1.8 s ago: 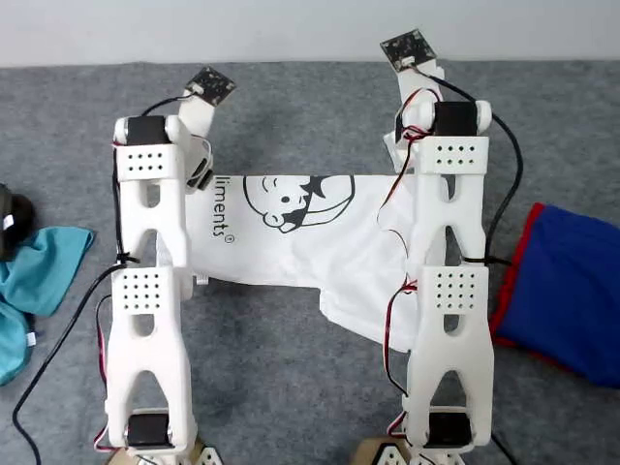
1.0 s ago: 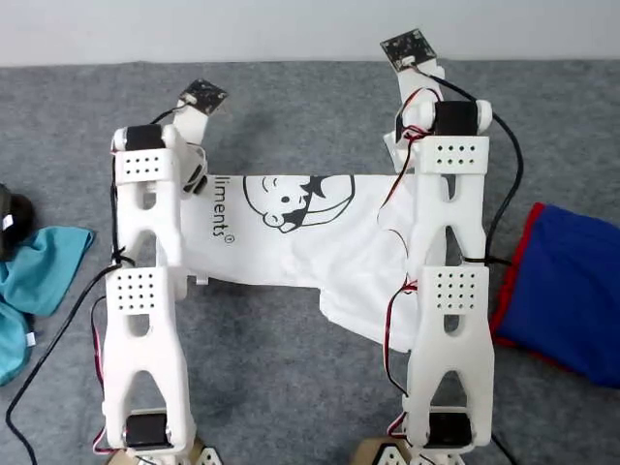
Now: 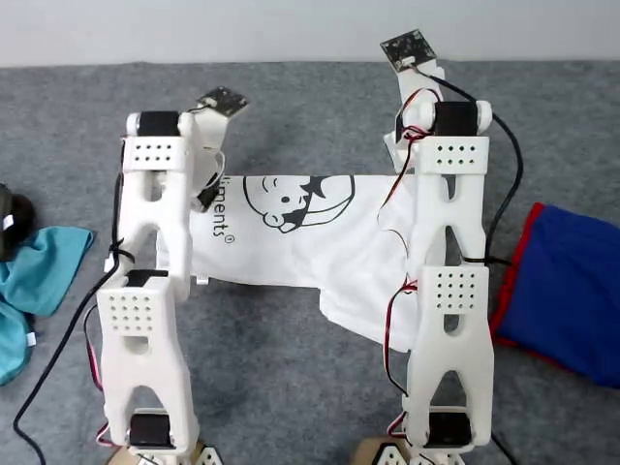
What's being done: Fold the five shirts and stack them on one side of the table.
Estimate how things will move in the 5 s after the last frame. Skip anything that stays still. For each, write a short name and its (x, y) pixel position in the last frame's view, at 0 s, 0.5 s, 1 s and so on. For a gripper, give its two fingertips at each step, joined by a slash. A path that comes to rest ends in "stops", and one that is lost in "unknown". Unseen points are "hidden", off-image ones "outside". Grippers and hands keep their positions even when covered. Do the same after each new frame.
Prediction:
white shirt with cartoon print: (315, 245) (315, 240) (315, 240) (315, 240) (315, 240) (315, 240) (315, 240) (315, 239) (313, 233) (306, 224) (303, 220)
left gripper: (203, 210)/(194, 208) (200, 218)/(190, 215) (195, 187)/(185, 185) (216, 193)/(204, 193) (286, 241)/(276, 235) (336, 287)/(328, 274) (357, 330)/(352, 310) (374, 351)/(369, 332) (380, 329)/(375, 324) (376, 285)/(371, 278) (370, 252)/(364, 243)
right gripper: (409, 174)/(429, 170) (409, 174)/(429, 170) (409, 174)/(429, 170) (427, 155)/(449, 152) (521, 171)/(545, 175) (580, 206)/(604, 216) (588, 270)/(606, 286) (591, 310)/(606, 329) (590, 312)/(605, 331) stops

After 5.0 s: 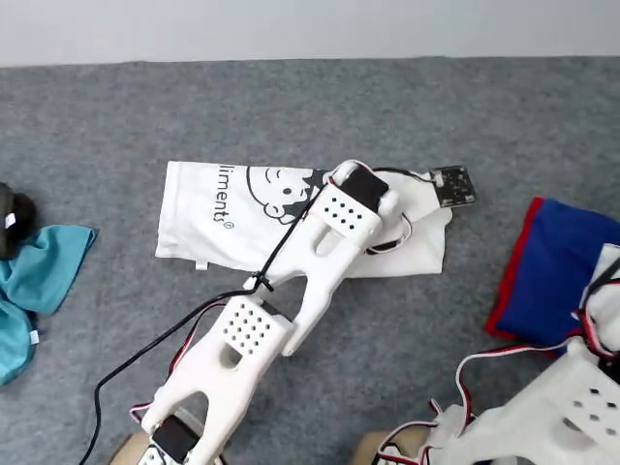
left gripper: (370, 252)/(364, 243) (354, 240)/(348, 232) (340, 230)/(333, 222) (350, 213)/(342, 205) (328, 247)/(321, 239) (322, 244)/(316, 236) (307, 214)/(298, 208) (250, 215)/(240, 211) (175, 237)/(166, 233) (112, 236)/(102, 233) (12, 254)/(2, 254)
right gripper: (587, 314)/(603, 333) (587, 314)/(603, 333) (587, 314)/(603, 333) (587, 314)/(603, 333) (587, 314)/(603, 333) (586, 313)/(602, 332) (577, 308)/(596, 326) (562, 303)/(585, 318) (547, 300)/(573, 311) (509, 283)/(537, 289) (405, 252)/(436, 249)

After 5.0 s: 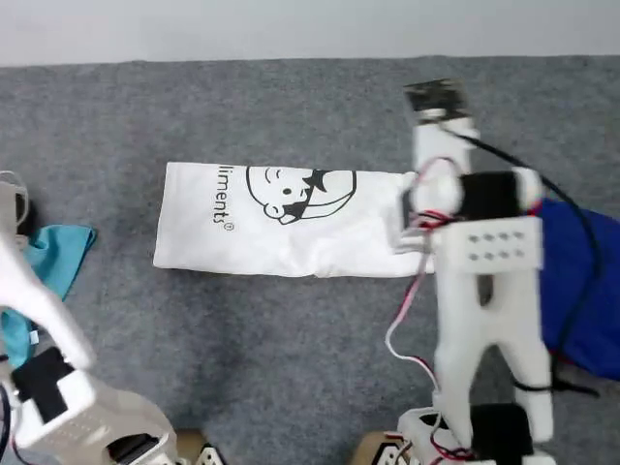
white shirt with cartoon print: (301, 221) (301, 221) (301, 221) (300, 221) (288, 221) (276, 222) (270, 222) (289, 222) (308, 222) stops
left gripper: (12, 254)/(2, 254) (160, 204)/(124, 209) (199, 204)/(163, 210) (199, 215)/(174, 214) (204, 206)/(185, 205) (209, 197)/(196, 195) (226, 192)/(217, 190) (291, 202)/(283, 199) (356, 212)/(348, 207) (372, 224)/(346, 208) (269, 151)/(238, 148)
right gripper: (405, 252)/(436, 249) (428, 245)/(459, 244) (504, 254)/(532, 264) (507, 255)/(535, 264) (509, 252)/(536, 262) (511, 249)/(538, 260) (512, 247)/(540, 258) (512, 247)/(540, 258) (512, 247)/(540, 258) (512, 247)/(540, 258) (460, 235)/(489, 240)

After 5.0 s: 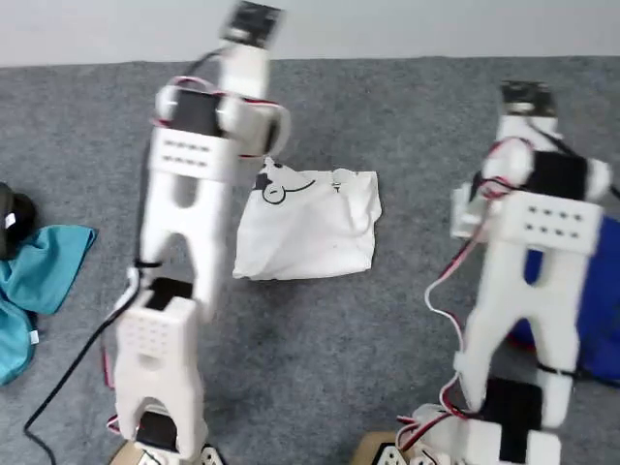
left gripper: (269, 151)/(238, 148) (150, 176)/(119, 183) (106, 220)/(79, 234) (104, 229)/(79, 243) (104, 230)/(79, 243) (108, 234)/(84, 247) stops
right gripper: (460, 235)/(489, 240) (393, 206)/(423, 203) (358, 198)/(386, 192) (344, 197)/(363, 192) (347, 192)/(355, 190) (357, 177)/(365, 175) (344, 178)/(352, 175) (314, 198)/(322, 194) (352, 213)/(361, 209) (305, 238)/(313, 233) (286, 260)/(295, 255)

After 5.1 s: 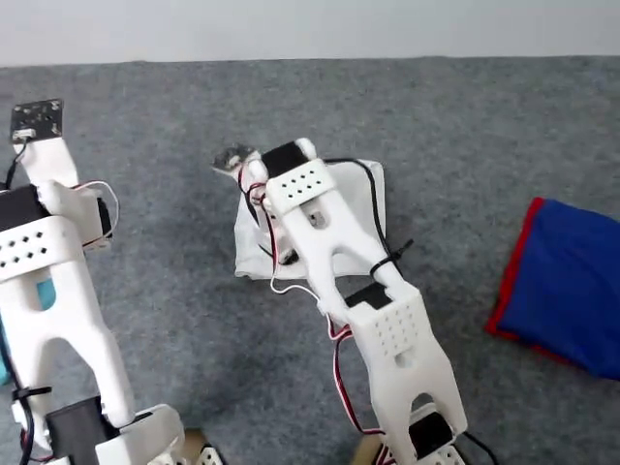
left gripper: (110, 235)/(87, 249) (64, 252)/(44, 270) (46, 259)/(26, 279) (45, 259)/(26, 278) (45, 258)/(25, 277) (46, 257)/(27, 276) (52, 252)/(34, 272) stops
right gripper: (285, 264)/(294, 260) (256, 272)/(264, 267) (242, 275)/(251, 269) (256, 253)/(264, 247) (299, 206)/(308, 202) (358, 213)/(367, 209) (349, 193)/(357, 190) (348, 226)/(357, 222) (347, 259)/(357, 254) (315, 279)/(325, 273) (284, 276)/(295, 270)

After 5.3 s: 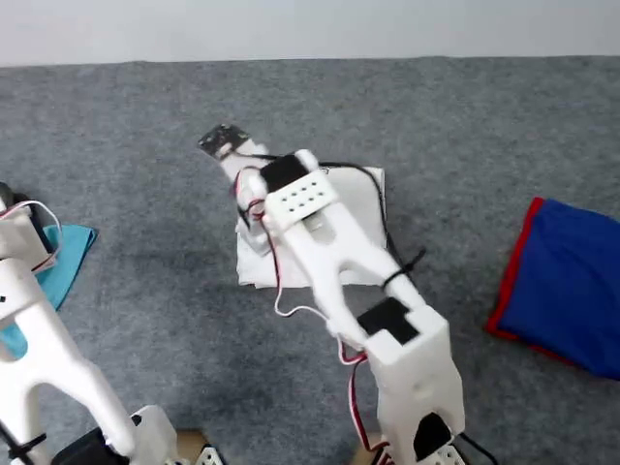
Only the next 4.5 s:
white shirt with cartoon print: (311, 226) (307, 233) (307, 234) (308, 236) stops
left gripper: (52, 252)/(34, 272) (52, 252)/(34, 272) (52, 252)/(34, 272) (52, 252)/(34, 272) (52, 252)/(34, 272) (59, 250)/(39, 269) (68, 246)/(46, 265) (68, 246)/(46, 265) (70, 251)/(49, 270) (76, 264)/(54, 281)
right gripper: (267, 254)/(277, 248) (249, 293)/(259, 287) (245, 291)/(255, 285) (245, 280)/(255, 274) (250, 252)/(260, 245) (257, 220)/(267, 213) (261, 220)/(271, 214) (259, 263)/(269, 257) (267, 271)/(277, 265) (292, 228)/(302, 223)

